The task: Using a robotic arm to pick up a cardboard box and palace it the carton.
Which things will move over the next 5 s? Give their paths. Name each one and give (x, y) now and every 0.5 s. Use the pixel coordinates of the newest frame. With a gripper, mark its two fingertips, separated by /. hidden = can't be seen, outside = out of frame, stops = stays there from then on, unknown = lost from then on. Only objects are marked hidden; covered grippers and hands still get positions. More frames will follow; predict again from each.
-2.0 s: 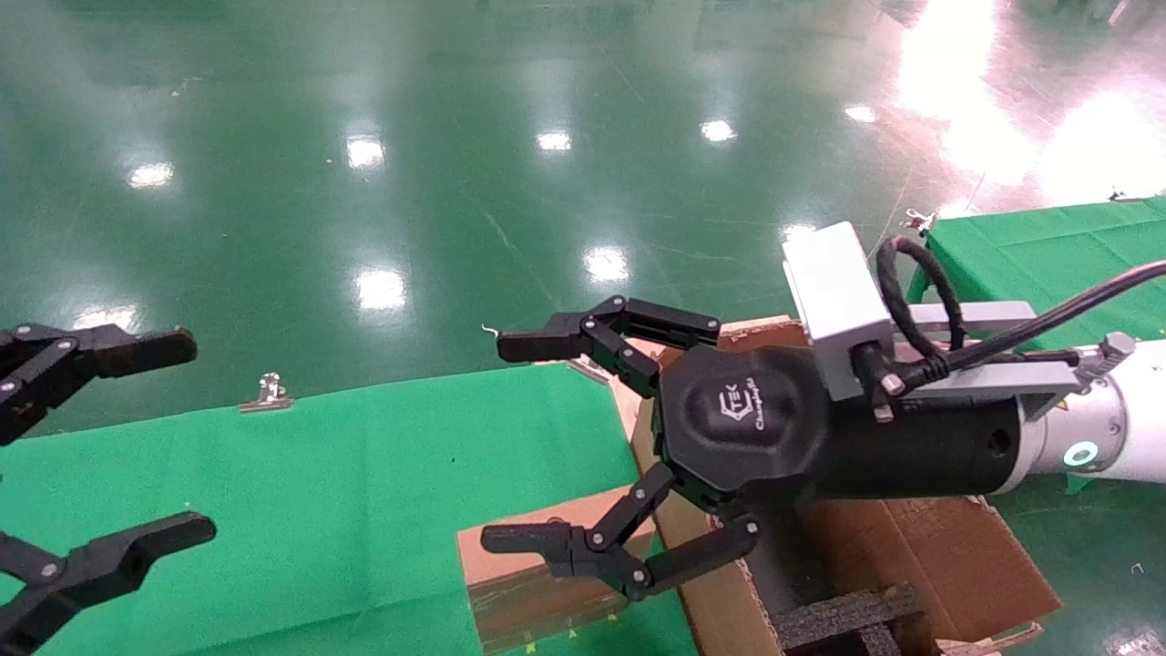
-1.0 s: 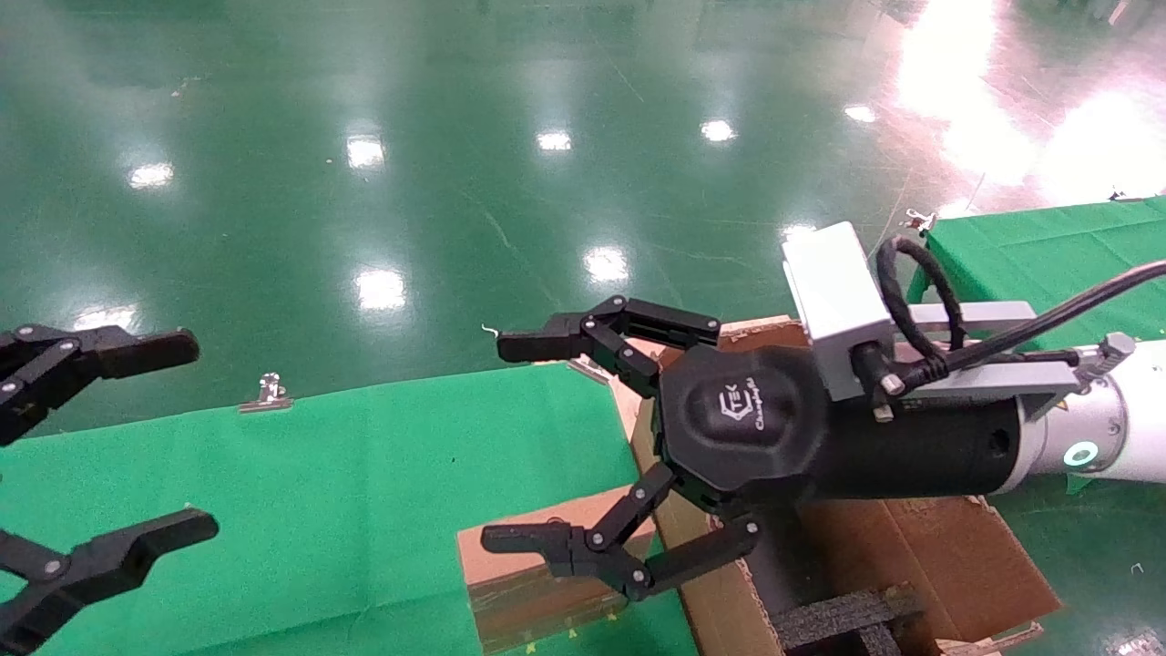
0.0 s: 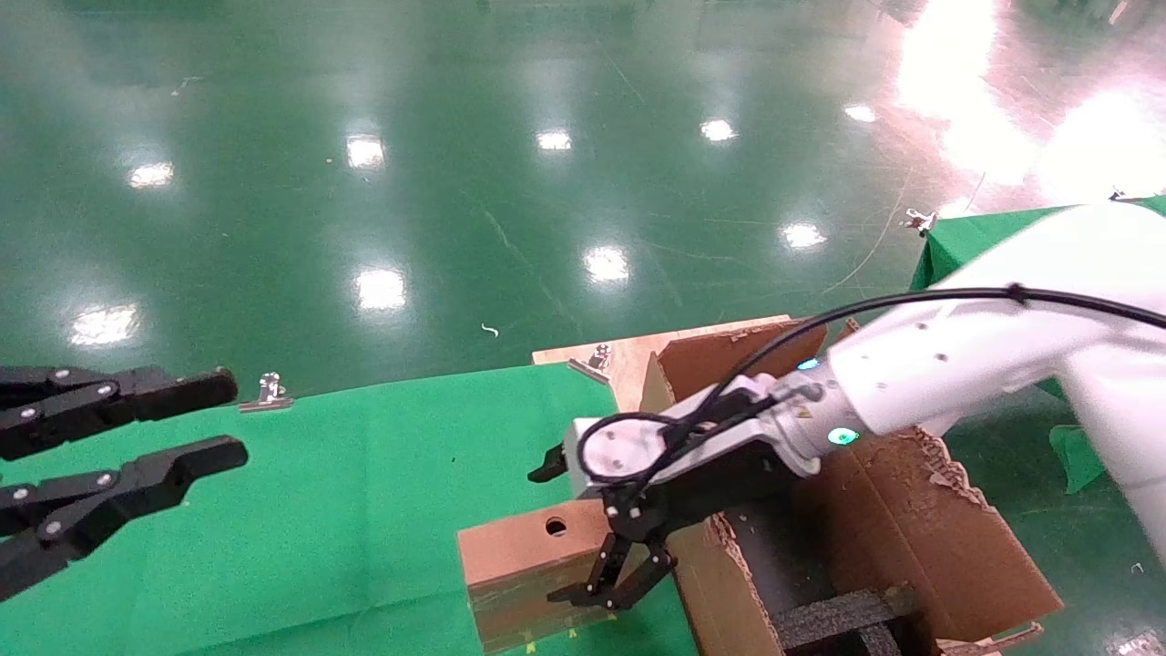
small brown cardboard box: (556, 565) (556, 565) (556, 565) (556, 565) (559, 565) (574, 394) (656, 284) (856, 357) (884, 421) (882, 426) (901, 427)
robot's left gripper: (141, 463)/(130, 392) (144, 434)/(141, 416) (144, 434)/(141, 415) (141, 461)/(130, 393) (124, 502)/(105, 368) (109, 522)/(88, 359) stops
robot's right gripper: (554, 578)/(537, 484) (586, 579)/(556, 496) (590, 578)/(559, 498) (582, 572)/(558, 507) (568, 544)/(557, 512) (577, 370)/(572, 347) (690, 275)/(688, 252) (871, 340)/(873, 320) (913, 394)/(917, 377) (902, 387)/(910, 375) (930, 396)/(942, 392)

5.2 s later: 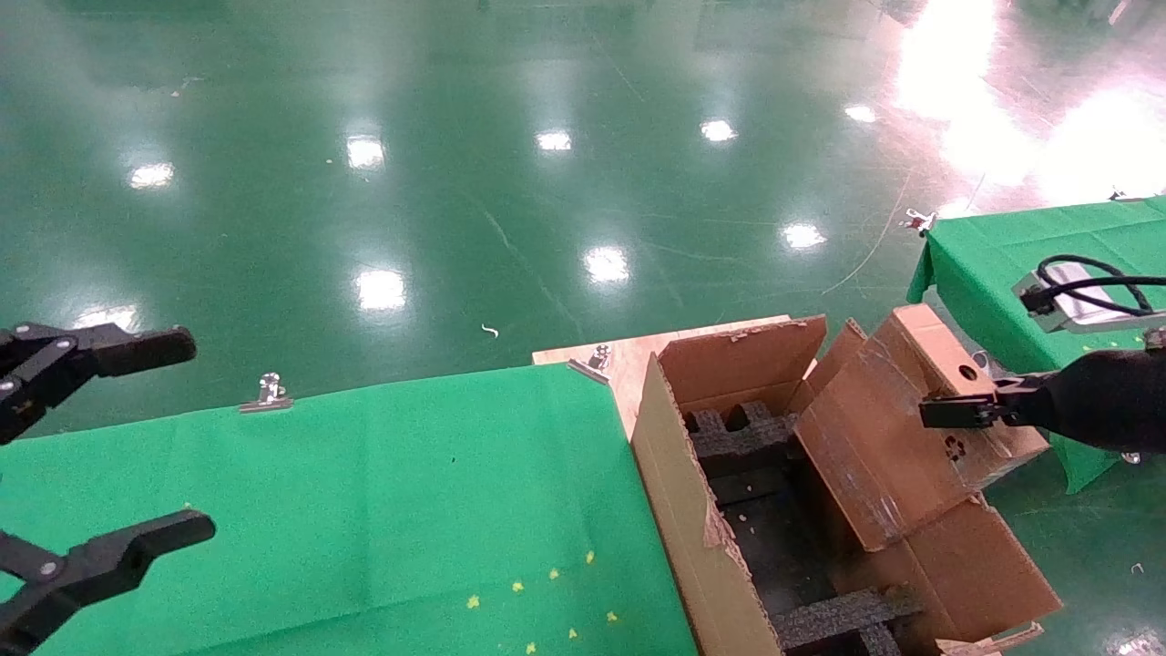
small brown cardboard box: (915, 426) (916, 434) (900, 444) (883, 455) (868, 470) (855, 487) (850, 503) (848, 511) (847, 512) (837, 524) (831, 532)
robot's right gripper: (932, 394)/(944, 390) (934, 403)/(947, 400) (920, 413)/(932, 410) (891, 422)/(902, 419) (865, 439)/(877, 436) (850, 465)/(861, 463) (838, 490)/(849, 488) (832, 503)/(842, 501) (830, 501)/(847, 498) (823, 486)/(860, 479) (781, 381)/(836, 371)

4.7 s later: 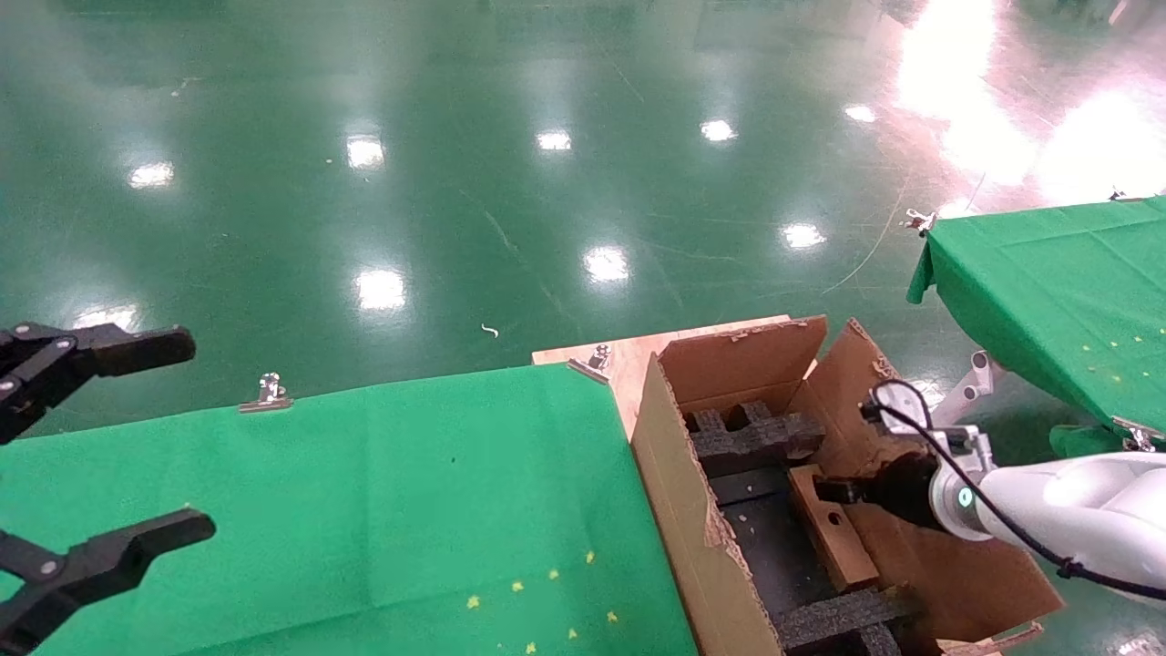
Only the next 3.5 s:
robot's right gripper: (817, 458)/(863, 449) (739, 327)/(797, 318) (667, 263)/(725, 263) (639, 298)/(695, 289) (582, 355)/(632, 327) (530, 409)/(569, 350) (503, 469)/(522, 355) (514, 511)/(517, 353)

